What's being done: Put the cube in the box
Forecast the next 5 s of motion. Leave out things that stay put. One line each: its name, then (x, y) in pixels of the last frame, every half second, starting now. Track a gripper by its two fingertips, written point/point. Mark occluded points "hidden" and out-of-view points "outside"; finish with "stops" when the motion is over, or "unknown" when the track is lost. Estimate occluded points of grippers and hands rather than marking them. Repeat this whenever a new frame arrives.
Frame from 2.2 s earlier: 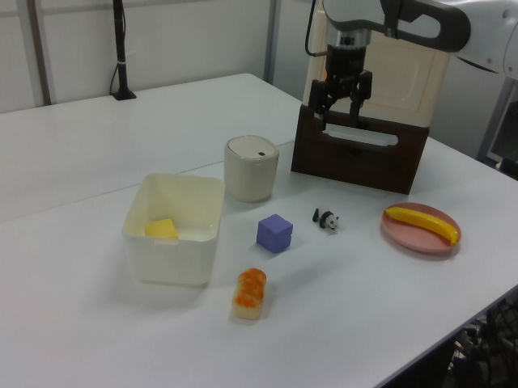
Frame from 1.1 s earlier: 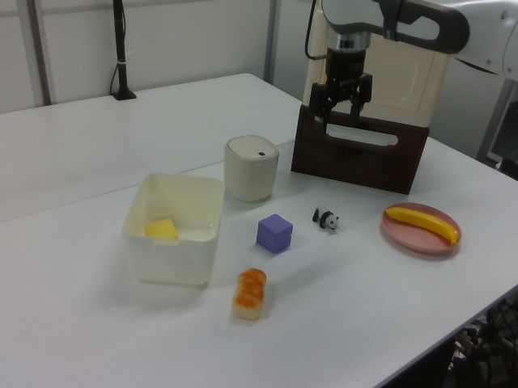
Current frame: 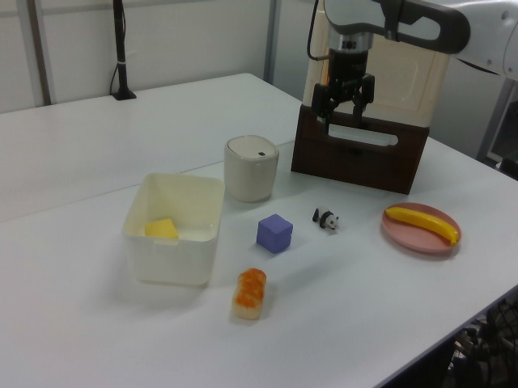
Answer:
gripper: (356, 122)/(326, 131) (355, 125)/(325, 134) (354, 126)/(324, 134) (354, 127)/(324, 136) (354, 128)/(324, 137) (353, 129)/(324, 139) (346, 133)/(317, 142) (341, 134)/(313, 143) (336, 137)/(308, 147) (332, 137)/(306, 148) (329, 139)/(302, 149)

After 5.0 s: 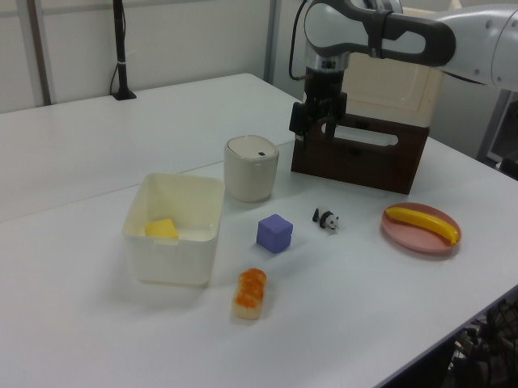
purple cube: (274, 234) (274, 234) (274, 234) (274, 234) (274, 234) (272, 232) (262, 190) (229, 162) (195, 180) (177, 210) (194, 223)
gripper: (328, 139)/(302, 149) (329, 138)/(303, 149) (329, 147)/(303, 158) (299, 196)/(275, 210) (292, 218)/(271, 234) (286, 227)/(274, 237) (279, 189)/(266, 198) (248, 154)/(234, 160) (195, 186)/(178, 192) (196, 186)/(165, 197) (270, 153)/(237, 162)

